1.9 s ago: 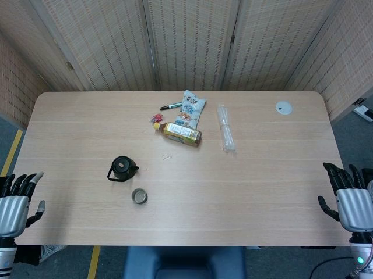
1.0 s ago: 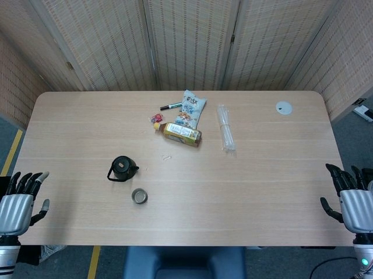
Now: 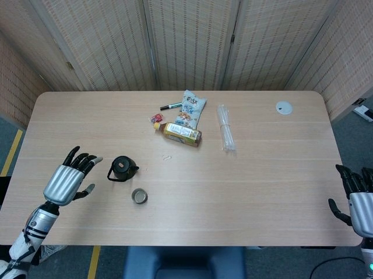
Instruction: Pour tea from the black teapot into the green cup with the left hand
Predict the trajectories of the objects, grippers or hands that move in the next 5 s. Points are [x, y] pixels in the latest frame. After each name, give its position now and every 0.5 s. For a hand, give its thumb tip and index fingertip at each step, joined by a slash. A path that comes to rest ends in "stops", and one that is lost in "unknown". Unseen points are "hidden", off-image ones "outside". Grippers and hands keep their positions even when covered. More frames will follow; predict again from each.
left robot hand: [93, 185]/[102, 158] [113, 188]/[125, 158] [119, 186]/[133, 155] [123, 185]/[138, 152] [117, 182]/[130, 150] [112, 183]/[123, 156] [109, 185]/[118, 164] [107, 185]/[115, 167] [107, 187]/[113, 169] [107, 189]/[113, 171] [108, 191]/[113, 173]

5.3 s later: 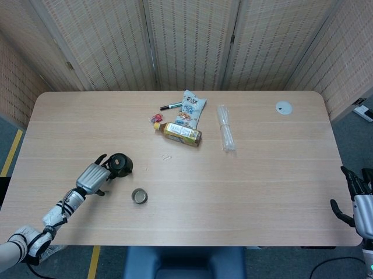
black teapot: [120, 165] [119, 167] [115, 166] [112, 170] [109, 169] [107, 170] [107, 172] [107, 171] [108, 171] [109, 176] [111, 181]
left robot hand: [108, 192]/[113, 174] [109, 188]/[114, 173] [110, 184]/[111, 171] [109, 180]/[108, 170] [106, 177]/[105, 168] [103, 178]/[103, 169] [107, 176]/[102, 170] [113, 168]/[103, 169] [114, 167]/[105, 170] [116, 174]/[107, 174] [120, 180]/[110, 180]

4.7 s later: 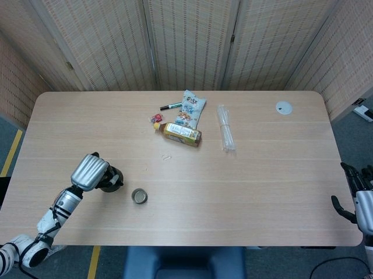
black teapot: [110, 177] [111, 183] [117, 182] [122, 181] [120, 180] [117, 179] [115, 178] [116, 178] [119, 181] [124, 182] [126, 176]
left robot hand: [117, 176]/[108, 176] [121, 183]/[111, 182] [129, 183]/[119, 182] [135, 183]/[125, 181] [135, 184]/[126, 181] [132, 186]/[124, 180] [131, 186]/[124, 180] [132, 186]/[124, 180] [135, 185]/[125, 181] [136, 183]/[126, 180] [132, 171]/[122, 173]
right robot hand: [333, 196]/[342, 163] [337, 195]/[348, 162] [339, 196]/[349, 163] [339, 197]/[351, 163] stops

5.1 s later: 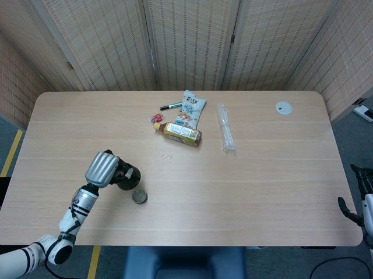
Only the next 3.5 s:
black teapot: [126, 176] [120, 168] [113, 161] [114, 162] stops
left robot hand: [132, 169]/[121, 172] [127, 159]/[115, 164] [122, 152]/[110, 157] [125, 155]/[113, 158] [127, 159]/[116, 159] [127, 159]/[119, 153] [112, 162]/[109, 144] [95, 156]/[86, 141]

